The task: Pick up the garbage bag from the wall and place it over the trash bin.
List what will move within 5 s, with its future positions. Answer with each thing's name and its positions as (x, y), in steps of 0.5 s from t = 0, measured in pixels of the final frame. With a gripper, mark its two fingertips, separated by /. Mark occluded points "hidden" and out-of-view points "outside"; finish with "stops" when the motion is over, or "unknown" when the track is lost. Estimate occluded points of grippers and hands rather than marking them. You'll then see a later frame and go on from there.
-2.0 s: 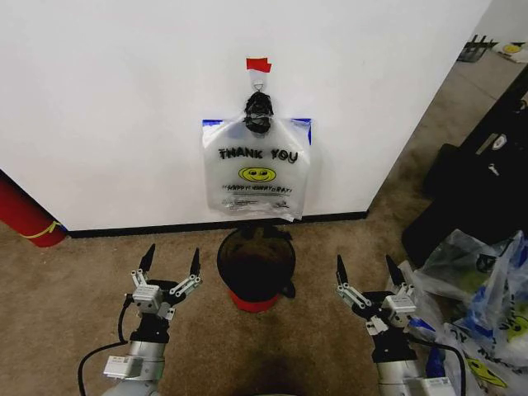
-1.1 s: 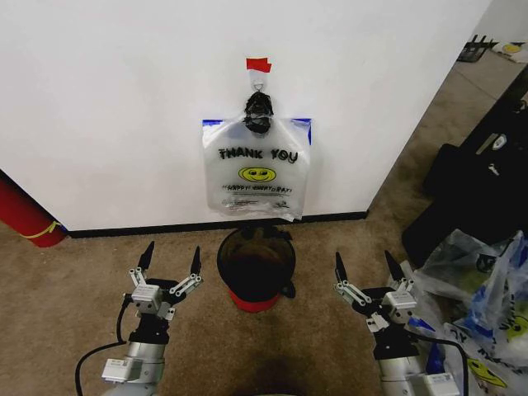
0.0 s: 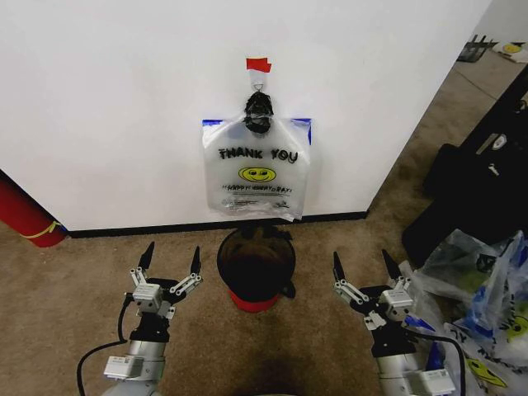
translucent smiley plastic bag with blue handles: (257, 168) (257, 168) (257, 168) (257, 168) (257, 168) (257, 168) (257, 168) (258, 167) (263, 166) (273, 171) (288, 174)
robot's left gripper: (155, 243)/(196, 247) (155, 243)/(196, 247) (159, 243)/(198, 246) (151, 244)/(190, 246) (147, 247)/(188, 249) (145, 250)/(186, 251) (145, 251)/(187, 252) (148, 250)/(190, 252) (151, 250)/(192, 252) (151, 249)/(193, 251) (154, 247)/(196, 249)
robot's right gripper: (381, 252)/(339, 256) (376, 249)/(336, 253) (357, 210)/(326, 215) (310, 170)/(287, 171) (277, 139)/(257, 134) (263, 122)/(251, 116) (264, 119)/(263, 119) (270, 135)/(269, 135) (277, 170)/(277, 170) (293, 196)/(293, 196) (310, 232)/(310, 232)

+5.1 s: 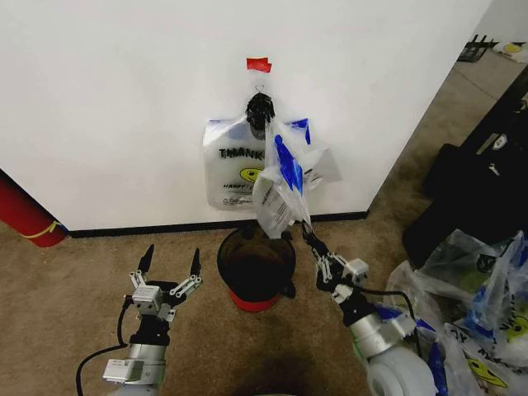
translucent smiley plastic bag with blue handles: (290, 174) (299, 181) (302, 183) (297, 181) (294, 179) (294, 180) (295, 180) (297, 180) (299, 179) stops
robot's left gripper: (154, 246)/(196, 249) (157, 247)/(197, 250) (157, 249)/(198, 252) (182, 234)/(221, 240) (214, 201)/(251, 211) (249, 182)/(278, 195) (279, 180)/(305, 194) (277, 177)/(299, 189) (282, 179)/(295, 187) (295, 184)/(297, 185) (286, 176)/(301, 186)
robot's right gripper: (312, 236)/(312, 236) (322, 267)/(322, 267) (333, 280)/(333, 280) (336, 221)/(336, 221) (319, 211)/(319, 211) (331, 215)/(331, 215) (336, 220)/(336, 220) (335, 221)/(335, 221) (337, 220)/(337, 220) stops

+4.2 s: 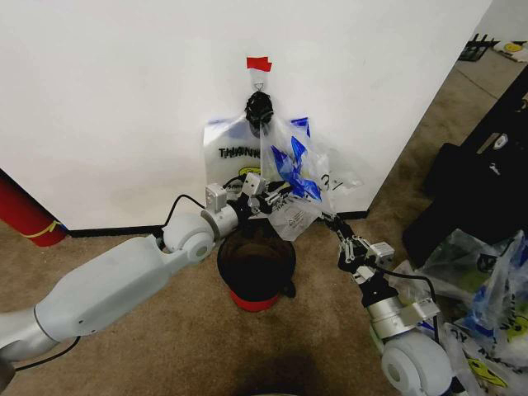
robot's left gripper: (285, 182)/(292, 187) (297, 181)/(304, 185) (285, 178)/(306, 190) (288, 183)/(301, 189) (295, 182)/(295, 182) (262, 177)/(262, 177) (258, 191)/(258, 191) (269, 198)/(269, 198) (277, 194)/(277, 194) stops
robot's right gripper: (338, 220)/(338, 220) (338, 220)/(338, 220) (339, 219)/(339, 219) (342, 219)/(342, 219) (344, 218)/(344, 218) (342, 218)/(342, 218) (352, 205)/(339, 209) (360, 167)/(332, 182) (318, 157)/(293, 180) (303, 179)/(289, 192) (302, 185)/(301, 186)

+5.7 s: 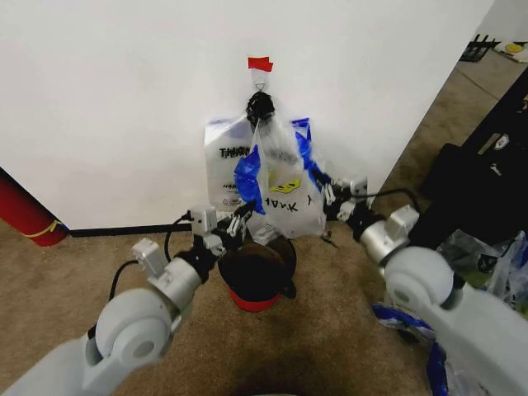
translucent smiley plastic bag with blue handles: (281, 183) (279, 200) (276, 233) (270, 224) (258, 229) (248, 231) (245, 232) (246, 244) (252, 267) (257, 273) (258, 272)
robot's left gripper: (253, 202)/(253, 202) (241, 232)/(241, 232) (231, 256)/(231, 256) (219, 224)/(220, 224) (221, 216)/(221, 216) (202, 227)/(202, 227) (188, 228)/(189, 228) (194, 260)/(194, 260) (196, 290)/(196, 290) (202, 292)/(202, 292) (211, 285)/(211, 285)
robot's right gripper: (315, 171)/(315, 171) (314, 215)/(314, 215) (316, 231)/(316, 231) (309, 200)/(309, 200) (288, 207)/(288, 207) (271, 223)/(271, 223) (251, 223)/(251, 223) (285, 256)/(285, 256) (304, 284)/(304, 284) (306, 285)/(306, 285) (300, 279)/(300, 279)

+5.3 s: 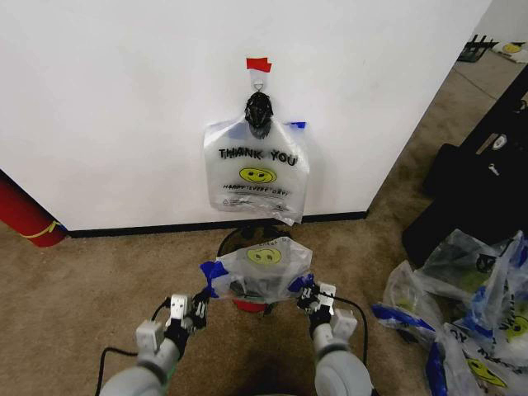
translucent smiley plastic bag with blue handles: (259, 271) (260, 278) (261, 284) (262, 285) (262, 285) (262, 285) (266, 282) (270, 280) (275, 278) (264, 273) (262, 265)
black mesh trash bin with red base: (256, 268) (256, 268) (256, 268) (256, 268) (256, 268) (256, 268) (258, 268) (260, 268) (262, 267) (244, 261) (236, 269)
robot's left gripper: (207, 290)/(209, 290) (196, 304)/(218, 307) (181, 298)/(218, 300) (174, 263)/(211, 265) (186, 226)/(219, 235) (221, 216)/(245, 228) (229, 231)/(247, 243) (244, 231)/(253, 236) (245, 229)/(246, 229) (215, 234)/(216, 234) (203, 244)/(204, 244)
robot's right gripper: (307, 279)/(306, 279) (326, 293)/(310, 294) (340, 280)/(308, 283) (363, 271)/(329, 281) (399, 258)/(360, 262) (437, 279)/(389, 282) (441, 280)/(392, 281) (442, 277)/(394, 276) (432, 280)/(384, 280) (417, 267)/(373, 267) (409, 264)/(367, 265)

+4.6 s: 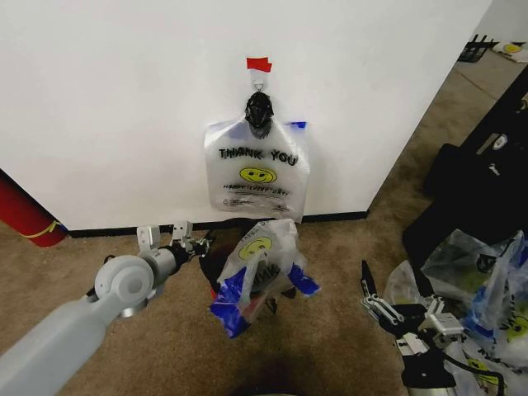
translucent smiley plastic bag with blue handles: (262, 274) (262, 263) (252, 260) (257, 262) (264, 266) stops
black mesh trash bin with red base: (240, 262) (235, 271) (229, 270) (233, 270) (240, 270) stops
robot's left gripper: (213, 237)/(214, 237) (202, 255)/(203, 254) (194, 265)/(194, 264) (201, 274)/(202, 274) (193, 252)/(210, 244) (228, 219)/(263, 231) (262, 229)/(290, 253) (263, 228)/(282, 254) (270, 236)/(277, 246) (265, 235)/(265, 235) (246, 228)/(246, 228)
robot's right gripper: (412, 265)/(369, 265) (409, 264)/(367, 265) (403, 265)/(361, 267) (400, 266)/(358, 268) (398, 265)/(356, 267) (412, 271)/(370, 265) (412, 275)/(370, 268) (410, 274)/(368, 268) (407, 273)/(366, 267) (381, 280)/(343, 277) (355, 285)/(325, 277)

